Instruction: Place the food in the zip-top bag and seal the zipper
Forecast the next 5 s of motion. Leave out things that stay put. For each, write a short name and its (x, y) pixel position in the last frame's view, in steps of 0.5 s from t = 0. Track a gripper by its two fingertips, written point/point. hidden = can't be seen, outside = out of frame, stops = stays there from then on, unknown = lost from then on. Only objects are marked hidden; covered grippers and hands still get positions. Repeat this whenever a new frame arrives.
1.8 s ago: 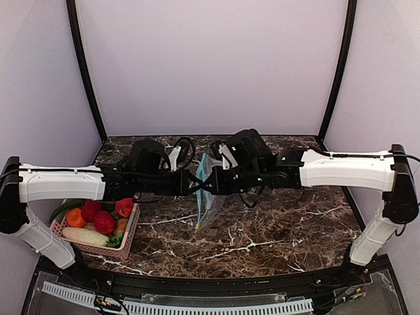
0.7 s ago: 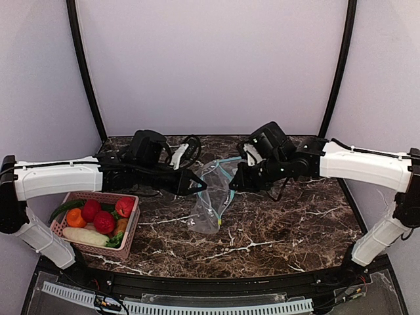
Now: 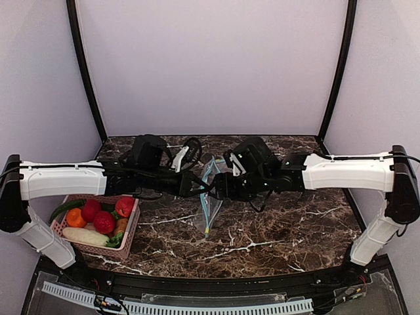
left gripper: (210, 187)/(210, 190) (212, 183)/(212, 186) (205, 179)/(205, 182) (194, 181)/(194, 184) (195, 189)/(195, 191) (197, 191)/(197, 194) (198, 190)/(198, 192) (198, 190)/(198, 193) (195, 190)/(195, 193) (189, 188)/(188, 192) (163, 183)/(162, 188)
right gripper: (209, 188)/(210, 194) (211, 189)/(213, 196) (217, 192)/(218, 199) (226, 186)/(227, 194) (218, 187)/(221, 194) (212, 184)/(217, 191) (209, 183)/(215, 190) (206, 188)/(210, 194) (207, 191)/(210, 197) (212, 191)/(214, 196) (213, 191)/(215, 196)

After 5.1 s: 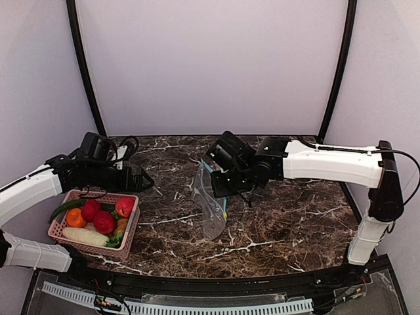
clear zip-top bag with blue zipper: (211, 202) (215, 195) stops
pink plastic basket: (96, 224) (96, 224) (96, 224) (96, 224) (96, 224) (96, 224) (96, 224) (95, 224) (96, 223) (103, 222) (109, 220)
long curved green cucumber: (66, 208) (66, 208) (66, 208) (68, 207) (70, 206) (71, 205) (71, 205) (68, 206) (68, 202) (76, 190) (93, 171)
white radish with green leaves: (90, 238) (90, 238) (90, 238) (90, 238) (90, 238) (90, 238) (90, 238) (89, 239) (91, 239) (96, 236) (99, 233)
orange fruit: (76, 218) (76, 218) (76, 218) (76, 218) (76, 218) (76, 218) (76, 218) (74, 221) (75, 220) (83, 213) (93, 208)
red tomato: (91, 211) (91, 211) (91, 211) (91, 211) (91, 211) (91, 211) (91, 211) (90, 212) (91, 212) (99, 208) (107, 205)
dark red round fruit: (104, 222) (104, 222) (104, 222) (104, 222) (104, 222) (104, 222) (104, 222) (104, 223) (107, 223) (112, 222) (116, 221)
light red apple: (125, 207) (125, 207) (125, 207) (125, 207) (125, 207) (125, 207) (125, 207) (123, 206) (126, 206) (135, 209) (140, 212)
brown potato: (121, 227) (121, 227) (121, 227) (121, 227) (121, 227) (121, 227) (121, 227) (121, 226) (124, 226) (128, 229) (130, 230)
left gripper: (154, 180)/(152, 186) (110, 181)/(107, 188) (84, 186)/(77, 196) (81, 194)/(71, 207) (79, 198)/(70, 211) (77, 201)/(70, 212) (77, 200)/(70, 211) (74, 199)/(68, 209) (74, 195)/(69, 204) (82, 184)/(77, 192) (98, 168)/(95, 174)

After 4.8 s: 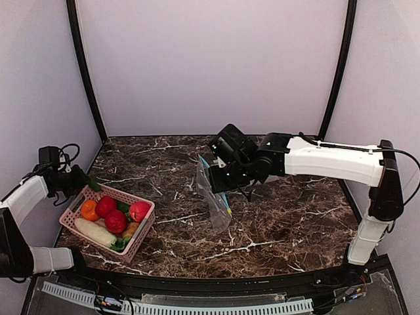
long curved green cucumber: (83, 182) (104, 158) (125, 134) (158, 142) (181, 151) (186, 153) (191, 157) (199, 179) (207, 198) (208, 203) (209, 203)
orange fruit: (91, 210) (95, 205) (99, 201) stops
red tomato: (106, 207) (109, 204) (113, 202) stops
left gripper: (89, 178)/(85, 184) (109, 157)/(106, 163) (130, 137)/(128, 141) (164, 145)/(161, 150) (187, 155)/(184, 159) (191, 156)/(188, 160) (197, 160)/(194, 164) (201, 178)/(199, 182) (200, 176)/(199, 181) (201, 176)/(200, 181) (193, 175)/(192, 179)

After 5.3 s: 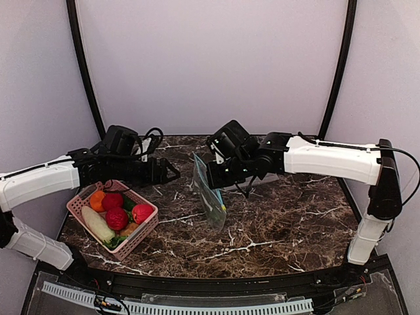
pink plastic basket: (114, 217) (114, 217) (116, 213) (119, 209) (124, 205) (134, 202) (137, 203) (137, 205) (140, 207) (140, 208) (138, 209)
white radish with green leaves: (100, 227) (100, 227) (103, 224) (105, 221) (109, 217) (119, 212) (122, 214) (124, 216) (128, 216) (125, 216) (116, 210)
orange fruit: (99, 201) hidden hidden hidden hidden (120, 183) (122, 183) (124, 180) (134, 177) (131, 182) hidden
red tomato: (113, 201) (113, 201) (115, 198) (117, 195) (123, 191) (133, 188) (136, 188) (137, 187) (145, 190) (145, 190) (139, 186)
dark red round fruit: (117, 219) (117, 219) (119, 215) (120, 211) (125, 208) (134, 205) (138, 206) (138, 207) (143, 210) (142, 211) (134, 214)
light red apple: (142, 213) (142, 213) (144, 210) (146, 206) (150, 203) (160, 202) (164, 202) (164, 203) (168, 206) (168, 209) (165, 213)
brown potato: (129, 230) (129, 230) (131, 226) (133, 221) (137, 218) (146, 216) (149, 217) (150, 218) (154, 222) (152, 224) (148, 227)
left gripper: (180, 173)/(178, 178) (126, 190)/(119, 200) (122, 192)/(113, 203) (118, 195)/(107, 206) (118, 195)/(108, 206) (126, 191)/(120, 201) (127, 193)/(120, 202) (129, 194)/(120, 204) (135, 195)/(126, 205) (131, 194)/(122, 203) (120, 189)/(113, 198)
right gripper: (208, 183)/(210, 188) (210, 183)/(212, 188) (210, 184)/(212, 189) (210, 184)/(212, 189) (211, 184)/(213, 190) (211, 184)/(213, 190) (214, 185)/(216, 190) (219, 185)/(220, 191) (219, 184)/(220, 190) stops

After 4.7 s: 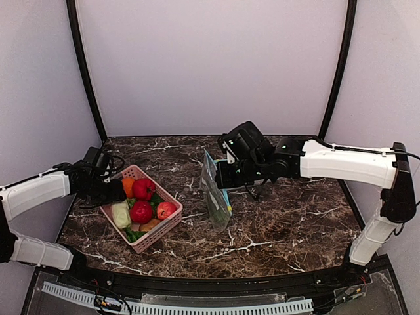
clear zip-top bag with blue zipper: (216, 190) (215, 190) (212, 192) (210, 192) (210, 193) (209, 194) (209, 194) (209, 194) (206, 195) (200, 193) (198, 193)
long curved green cucumber: (216, 203) (215, 203) (212, 204) (210, 205) (210, 206) (209, 206) (209, 206) (208, 206) (206, 207) (201, 206) (201, 205)
white radish with green leaves: (121, 215) (112, 207) (110, 208) (110, 215) (111, 216) (112, 216) (111, 216) (110, 216) (113, 201) (137, 196) (151, 200)
orange fruit: (128, 187) hidden hidden hidden hidden hidden hidden hidden (106, 201) stops
red tomato: (143, 189) (137, 184) (132, 184) (130, 194) stops
dark red round fruit: (141, 212) (130, 216) (123, 219) (124, 224) (125, 224) (125, 224) (124, 225) (124, 226) (123, 227) hidden hidden
left gripper: (126, 193)/(119, 202) (115, 186)/(109, 195) (113, 185)/(107, 193) (119, 195)/(113, 204) (122, 198)/(116, 207) (121, 196)/(116, 205) (120, 197)/(115, 206) (119, 199)/(113, 208) (124, 180)/(122, 185) (154, 173)/(154, 178) (169, 176)/(169, 181)
right gripper: (217, 182)/(219, 188) (216, 182)/(218, 187) (214, 183)/(216, 188) (212, 184)/(214, 189) (211, 185)/(213, 190) (211, 185)/(213, 191) (210, 186)/(212, 191) (210, 186)/(212, 191) (207, 186)/(209, 191) (201, 186)/(204, 192) (198, 187)/(200, 192)

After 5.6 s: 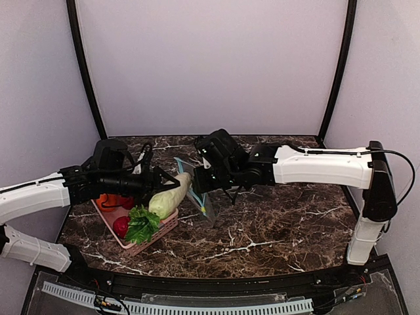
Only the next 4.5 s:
clear zip-top bag with blue zipper: (198, 193) (195, 199) (191, 203) (191, 206) (188, 208) (188, 207) (188, 206) (189, 206) (193, 206) (194, 207)
long curved green cucumber: (202, 203) (201, 207) (197, 210) (198, 212) (196, 214) (197, 213) (197, 212) (198, 211) (202, 209) (204, 209)
white radish with green leaves: (161, 205) (162, 205) (163, 205) (167, 206) (167, 203) (169, 205) (171, 206) (174, 208) (182, 212) (187, 213)
left gripper: (178, 181)/(178, 186) (178, 181)/(177, 186) (176, 182)/(174, 187) (178, 182)/(174, 188) (176, 179)/(172, 186) (173, 186)/(169, 192) (170, 192)/(166, 199) (171, 197)/(167, 203) (178, 198)/(175, 205) (182, 199)/(179, 205)
right gripper: (195, 188)/(198, 193) (189, 193)/(192, 199) (184, 196)/(187, 202) (182, 198)/(184, 203) stops

